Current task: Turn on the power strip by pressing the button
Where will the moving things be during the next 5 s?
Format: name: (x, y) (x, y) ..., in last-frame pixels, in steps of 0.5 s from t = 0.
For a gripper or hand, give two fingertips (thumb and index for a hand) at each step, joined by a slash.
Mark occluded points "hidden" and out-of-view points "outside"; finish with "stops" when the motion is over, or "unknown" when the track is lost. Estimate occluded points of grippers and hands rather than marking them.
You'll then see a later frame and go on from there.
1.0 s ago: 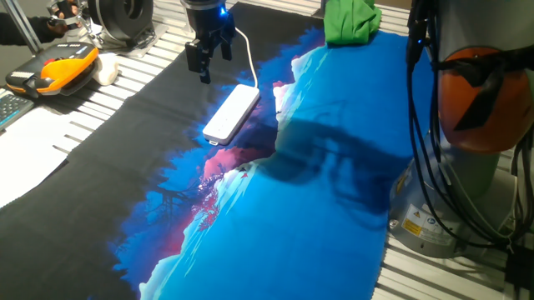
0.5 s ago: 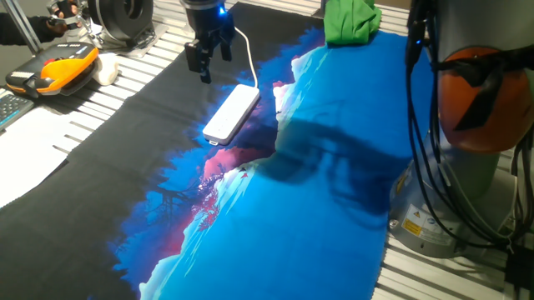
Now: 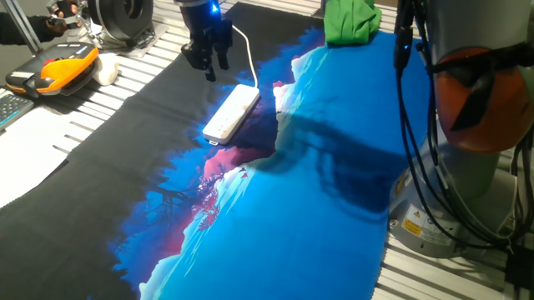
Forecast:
human hand: (66, 22)/(76, 9) (54, 17)/(53, 7) outside outside outside outside outside outside (63, 6)/(65, 1) stops
gripper: (212, 79)/(224, 69) (217, 76)/(220, 74) (218, 75)/(218, 75) (218, 75)/(218, 75) (210, 77)/(214, 76) (200, 88)/(211, 84) (203, 100)/(210, 98) (212, 105)/(212, 105) (217, 112)/(217, 112) (219, 113)/(219, 113) (222, 116)/(222, 116)

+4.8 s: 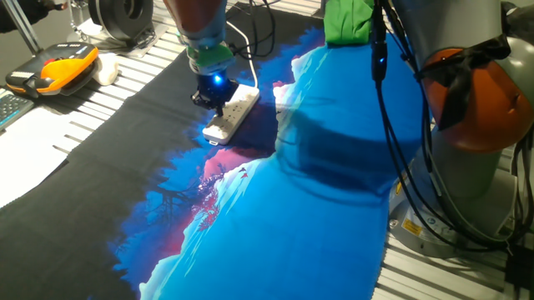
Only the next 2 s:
gripper: (221, 115)/(221, 115) (222, 117)/(222, 117) (221, 118)/(221, 118) (218, 113)/(218, 113) (205, 101)/(205, 101)

